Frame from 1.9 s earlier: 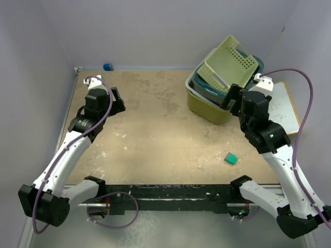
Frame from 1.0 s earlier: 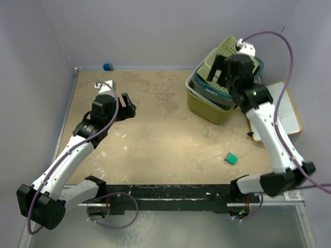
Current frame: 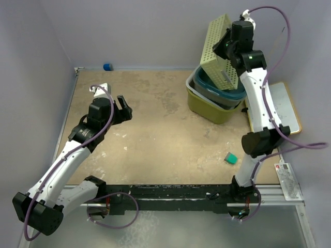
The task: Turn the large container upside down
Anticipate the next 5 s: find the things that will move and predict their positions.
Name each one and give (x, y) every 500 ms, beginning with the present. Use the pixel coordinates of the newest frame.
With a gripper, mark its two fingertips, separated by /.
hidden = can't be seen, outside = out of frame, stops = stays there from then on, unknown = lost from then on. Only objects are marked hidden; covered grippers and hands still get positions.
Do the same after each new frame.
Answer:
pale green perforated basket: (220, 53) (184, 28) (126, 78) (126, 107) (136, 118) (147, 121) (155, 128) (140, 120) (115, 98) (112, 95) (108, 91)
robot's left gripper: (115, 113)/(130, 109) (93, 101)/(111, 92) (52, 107)/(65, 89) (57, 102)/(72, 86) (83, 102)/(100, 92) (97, 103)/(114, 96) (116, 112)/(133, 110) (112, 116)/(129, 113) (110, 112)/(128, 109) (123, 123)/(138, 120) (119, 103)/(133, 98)
robot's right gripper: (215, 47)/(215, 47) (187, 38)/(187, 38) (137, 82)/(137, 82) (130, 104)/(130, 104) (149, 112)/(149, 115) (163, 115)/(169, 129) (177, 131)/(191, 138) (152, 142)/(165, 139) (148, 132)/(161, 127) (198, 90)/(219, 92) (203, 63)/(223, 68)

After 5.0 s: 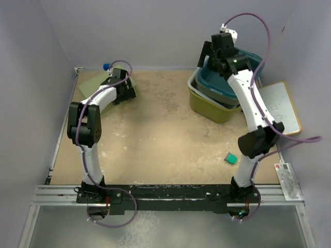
pale green perforated basket: (108, 91) (102, 85) stops
translucent teal tub: (230, 73) (230, 73) (228, 72) (197, 72) (166, 73) (141, 102) (143, 120) (153, 128) (158, 136) stops
robot's left gripper: (119, 102)/(132, 98) (116, 92)/(128, 88) (129, 83)/(144, 80) (120, 84)/(136, 81) (87, 81)/(104, 71) (54, 77)/(71, 62) (83, 76)/(101, 66) (104, 85)/(121, 79) (116, 112)/(132, 109) (124, 136)/(139, 133) (124, 131)/(139, 127)
robot's right gripper: (203, 63)/(222, 68) (196, 67)/(208, 70) (206, 66)/(207, 66) (206, 57)/(207, 57) (187, 61)/(188, 61) (140, 106)/(141, 106) (157, 116)/(158, 116) (174, 118)/(176, 129) (184, 129)/(197, 139) (188, 151)/(203, 148) (175, 151)/(188, 149)

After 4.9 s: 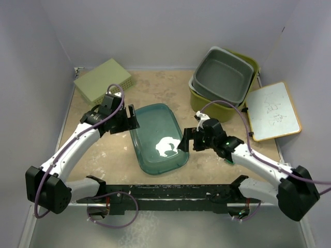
translucent teal tub: (158, 138) (156, 133) (158, 127) (158, 119) (149, 108) (148, 102) (154, 94) (156, 90) stops
grey plastic tub: (223, 76) (223, 76) (223, 76) (223, 76) (223, 76) (223, 76) (223, 76) (223, 76) (221, 75) (188, 85) (149, 127)
robot's left gripper: (124, 130)/(139, 126) (132, 134)/(145, 130) (139, 109)/(152, 105) (126, 113)/(140, 110) (117, 125)/(132, 121) (127, 127)/(141, 123) (145, 108)/(157, 105) (141, 105)/(154, 103) (128, 110)/(143, 108) (114, 104)/(130, 99) (77, 96)/(90, 83)
robot's right gripper: (178, 147)/(192, 145) (167, 148)/(180, 148) (169, 142)/(182, 139) (168, 161)/(181, 157) (146, 115)/(159, 114) (166, 121)/(181, 118) (194, 90)/(215, 92) (191, 72)/(209, 75) (197, 72)/(198, 72) (189, 77)/(190, 77) (159, 134)/(159, 134)

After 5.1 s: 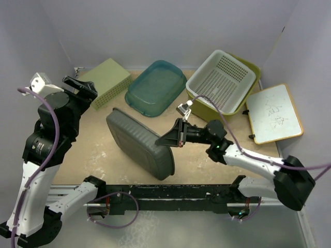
grey plastic tub: (140, 144) (141, 147) (142, 159) (147, 156) (152, 158) (153, 159) (126, 144) (116, 140) (105, 145) (92, 148) (85, 148)
robot's left gripper: (78, 96)/(92, 82) (86, 95)/(100, 83) (98, 99)/(112, 89) (102, 101)/(118, 91) (107, 102)/(122, 94) (108, 103)/(124, 95) (108, 103)/(124, 95) (106, 104)/(122, 97) (99, 107)/(116, 100) (122, 140)/(135, 135) (110, 146)/(122, 139)
robot's right gripper: (155, 141)/(155, 141) (168, 141)/(167, 141) (162, 155)/(168, 164) (167, 154)/(182, 154) (180, 159)/(198, 156) (180, 173)/(194, 167) (137, 169)/(147, 164) (151, 140)/(164, 138) (116, 170)/(126, 162) (170, 129)/(187, 121) (193, 79)/(212, 83)

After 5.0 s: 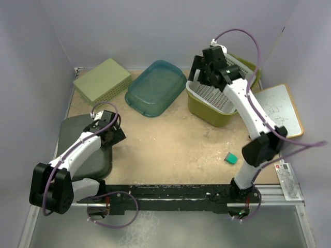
white perforated basket: (221, 82) (221, 82) (220, 80) (220, 77) (217, 74) (212, 73) (209, 72) (206, 75) (196, 80) (196, 81) (202, 79)
large olive green container: (223, 89) (223, 89) (221, 87) (218, 84) (216, 80) (213, 79) (212, 78) (203, 80) (195, 86) (195, 86) (199, 85)
robot's left gripper: (109, 146)/(121, 139) (104, 135)/(117, 128) (103, 127)/(118, 121) (106, 133)/(120, 127) (107, 131)/(121, 126) (108, 132)/(122, 127) (108, 133)/(122, 128) (111, 132)/(125, 127) (128, 108)/(141, 103) (135, 108)/(147, 102) (144, 111)/(156, 106)
robot's right gripper: (192, 78)/(211, 83) (190, 80)/(206, 87) (191, 80)/(194, 82) (200, 74)/(202, 75) (192, 80)/(194, 80) (185, 80)/(189, 80) (187, 78)/(188, 78) (198, 57)/(198, 57) (191, 67)/(195, 67) (170, 72)/(183, 75) (182, 78)/(182, 78)

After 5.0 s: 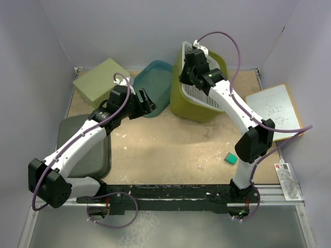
white perforated basket: (202, 79) (205, 83) (207, 85) (207, 86) (208, 85) (211, 83) (212, 77) (210, 87) (204, 104) (182, 127) (167, 133)
large olive green container: (199, 85) (203, 89) (205, 91) (205, 91) (207, 92) (210, 92) (219, 98) (221, 89) stops
robot's left gripper: (144, 111)/(156, 107) (168, 109)/(179, 105) (184, 108)/(189, 105) (185, 109)/(190, 106) (192, 107)/(193, 107) (191, 109)/(192, 109) (190, 107)/(191, 107) (182, 89)/(183, 88) (161, 75)/(172, 69) (125, 59)/(135, 50) (104, 51)/(113, 41)
robot's right gripper: (182, 78)/(182, 78) (187, 86)/(189, 86) (187, 87)/(188, 87) (186, 88)/(187, 88) (188, 88)/(189, 88) (197, 85)/(198, 85) (212, 80)/(213, 80) (226, 93)/(227, 92) (227, 110)/(228, 110) (198, 125)/(199, 125) (183, 125)/(184, 126)

